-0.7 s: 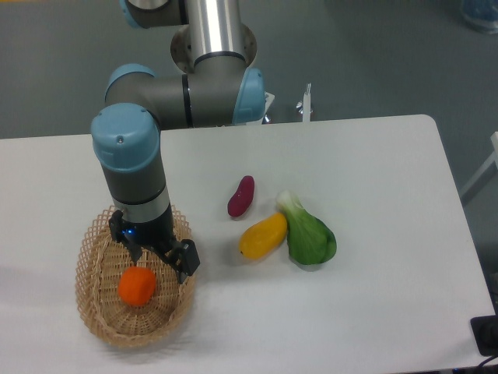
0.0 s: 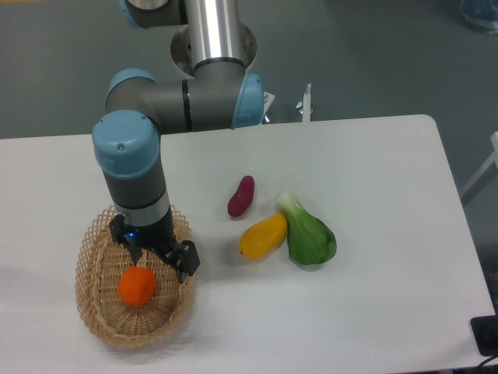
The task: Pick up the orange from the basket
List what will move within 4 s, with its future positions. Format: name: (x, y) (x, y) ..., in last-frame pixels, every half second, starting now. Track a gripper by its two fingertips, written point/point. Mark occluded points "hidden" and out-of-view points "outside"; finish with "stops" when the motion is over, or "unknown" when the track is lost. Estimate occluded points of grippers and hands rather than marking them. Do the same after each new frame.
orange: (137, 286) (137, 286) (136, 287) (135, 288) (136, 288) (138, 288) (144, 286) (173, 276) (209, 264)
gripper: (182, 278)/(140, 259) (180, 283)/(138, 267) (162, 288)/(121, 275) (156, 294)/(116, 282) (155, 293)/(123, 284) (152, 292)/(127, 285) (149, 290)/(127, 283) (180, 278)/(155, 268) (227, 267)/(201, 255)

